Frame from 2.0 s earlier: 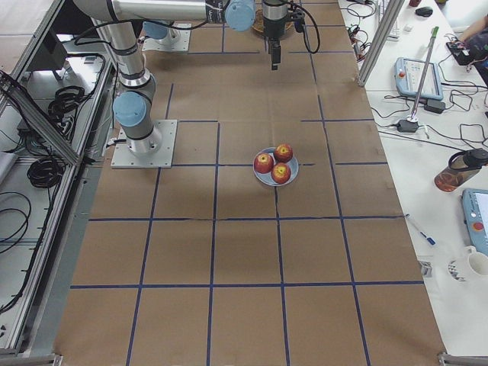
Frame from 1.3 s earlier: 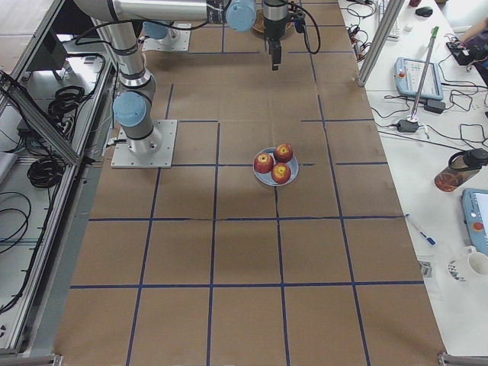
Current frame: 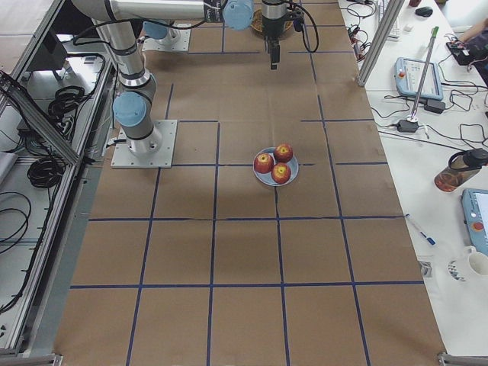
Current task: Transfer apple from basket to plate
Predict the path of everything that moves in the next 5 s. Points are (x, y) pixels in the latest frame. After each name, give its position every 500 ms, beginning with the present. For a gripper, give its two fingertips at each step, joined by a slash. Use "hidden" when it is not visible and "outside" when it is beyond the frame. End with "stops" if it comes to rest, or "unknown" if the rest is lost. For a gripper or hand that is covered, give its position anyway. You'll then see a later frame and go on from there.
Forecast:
robot's left gripper: outside outside/(267, 2) outside/(273, 8) (278, 9)/(277, 18) (274, 16)/(273, 24) (272, 21)/(272, 29) (271, 21)/(271, 28) (272, 17)/(272, 23) (275, 31)/(277, 37) (279, 58)/(282, 64) (282, 74)/(284, 81)

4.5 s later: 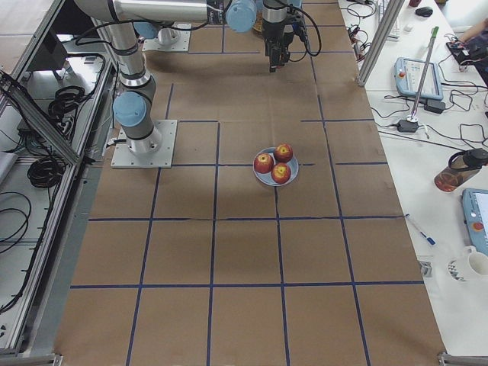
red-yellow apple: (277, 62) (276, 68) (274, 75) stops
robot's left gripper: (279, 57)/(282, 64) (282, 74)/(284, 81) (276, 76)/(278, 83) (275, 76)/(277, 83) (274, 68)/(277, 80) (279, 31)/(281, 42) (268, 1)/(269, 11) outside/(257, 5) outside stops
robot's right gripper: (268, 57)/(272, 72) (268, 57)/(272, 72) (268, 58)/(272, 73) (268, 58)/(272, 73) (268, 58)/(272, 73) (271, 58)/(274, 73) (275, 54)/(277, 69) (278, 49)/(279, 62) (277, 54)/(278, 66) (275, 65)/(276, 78) (275, 71)/(276, 82)

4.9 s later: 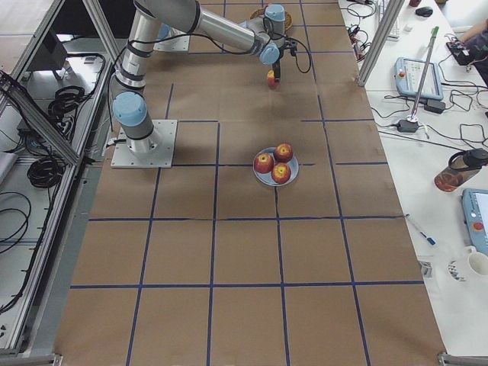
red-yellow apple: (274, 79) (274, 79) (278, 74) (282, 75) (285, 98) (284, 119) (281, 140) (279, 151) stops
robot's right gripper: (275, 70)/(277, 81) (273, 74)/(275, 85) (275, 77)/(276, 84) (283, 71)/(284, 78) (285, 96)/(287, 104) (280, 133)/(284, 143) (277, 146)/(282, 156) (276, 150)/(281, 160) (276, 149)/(282, 163) (281, 136)/(290, 153) (275, 95)/(282, 111)

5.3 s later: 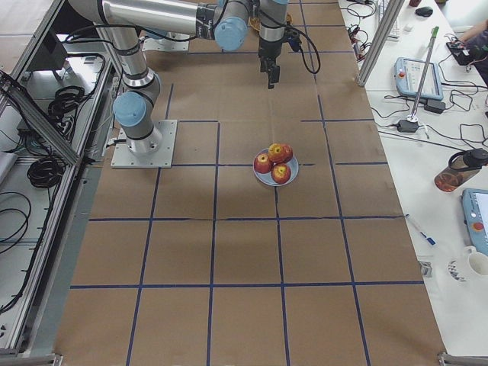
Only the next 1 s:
robot's right gripper: (264, 73)/(270, 88) (261, 62)/(264, 77) (263, 58)/(266, 73)

